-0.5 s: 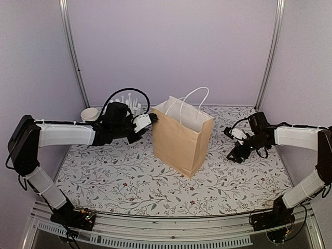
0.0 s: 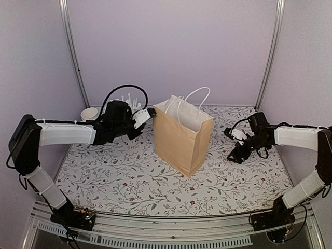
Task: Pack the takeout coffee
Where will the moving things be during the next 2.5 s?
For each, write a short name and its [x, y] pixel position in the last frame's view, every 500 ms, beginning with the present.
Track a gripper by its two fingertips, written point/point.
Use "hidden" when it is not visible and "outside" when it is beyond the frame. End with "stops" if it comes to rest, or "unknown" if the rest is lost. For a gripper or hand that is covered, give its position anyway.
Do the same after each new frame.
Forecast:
white wrapped straw: [130, 116] [130, 116] [132, 105] [131, 82] [156, 66] [188, 82]
robot's left gripper: [142, 120]/[144, 124] [145, 119]/[149, 125] [144, 116]/[145, 116] [129, 78]/[129, 78] [167, 61]/[167, 61] [189, 83]/[198, 90]

